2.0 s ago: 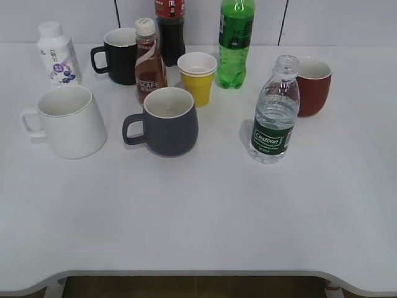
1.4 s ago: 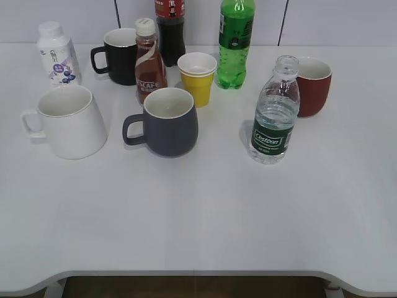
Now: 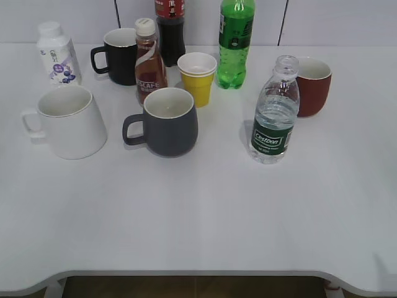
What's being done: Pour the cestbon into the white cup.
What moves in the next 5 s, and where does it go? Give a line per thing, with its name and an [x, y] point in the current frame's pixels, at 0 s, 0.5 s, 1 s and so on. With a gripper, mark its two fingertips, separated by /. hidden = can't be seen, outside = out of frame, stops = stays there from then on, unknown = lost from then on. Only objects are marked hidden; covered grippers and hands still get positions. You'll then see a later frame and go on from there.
white mug: [68, 122] [68, 122] [68, 122] [68, 122] [68, 121] [67, 116] [59, 100] [60, 90] [60, 88] [101, 123] [153, 138]
clear Cestbon water bottle: [275, 112] [275, 112] [275, 112] [275, 112] [275, 112] [275, 112] [275, 112] [275, 112] [275, 112] [256, 103] [220, 45]
robot's left gripper: outside outside outside outside/[13, 119] [3, 132]/[30, 134] [22, 108]/[33, 109] [21, 93]/[23, 93] [20, 64]/[23, 65] [19, 58]/[21, 59] [64, 86]/[66, 87] [121, 98]/[124, 100]
robot's right gripper: outside outside outside outside outside outside outside [339, 61]/[385, 44] [277, 135]/[312, 125] [239, 122]/[261, 112] [221, 68]/[234, 38]

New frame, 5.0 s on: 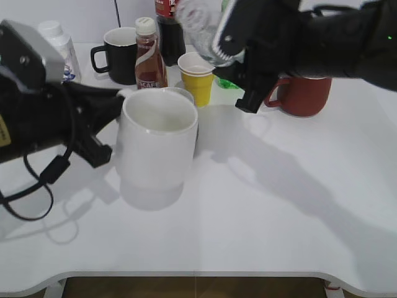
white mug: [153, 138] [154, 137] [156, 136] [157, 135] [157, 136] [157, 137] [158, 135] [120, 75] [50, 76] [68, 110] [68, 113]
clear Cestbon water bottle: [220, 45] [216, 47] [212, 49] [207, 51] [206, 47] [206, 48] [207, 32] [267, 26] [302, 74] [298, 71] [295, 77]
robot's left gripper: [121, 98]/[124, 100] [119, 93]/[121, 95] [123, 95]/[125, 96] [126, 96]/[128, 98] [126, 97]/[128, 99] [126, 98]/[128, 99] [126, 97]/[128, 99] [76, 46]/[79, 47] [4, 68]/[7, 69] [30, 96]/[32, 97] [29, 102]/[34, 103]
robot's right gripper: [221, 68]/[234, 38] [223, 62]/[221, 28] [217, 62]/[210, 28] [216, 55]/[206, 21] [216, 49]/[204, 16] [216, 48]/[204, 16] [213, 46]/[214, 9] [250, 36]/[276, 26] [278, 94]/[301, 90] [275, 88]/[298, 83] [273, 96]/[296, 90]

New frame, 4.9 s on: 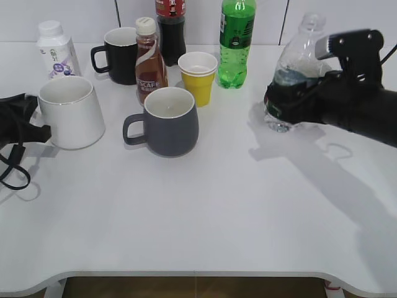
clear Cestbon water bottle: [296, 74] [289, 88] [283, 99] [277, 98] stops
robot's left gripper: [29, 101]/[33, 101] [26, 118]/[35, 120] [13, 116]/[28, 119] outside/[13, 99] outside outside stops
robot's right gripper: [273, 93]/[297, 87] [271, 99]/[294, 92] [264, 117]/[285, 110] [262, 89]/[296, 77] [327, 24]/[375, 7] outside outside stops

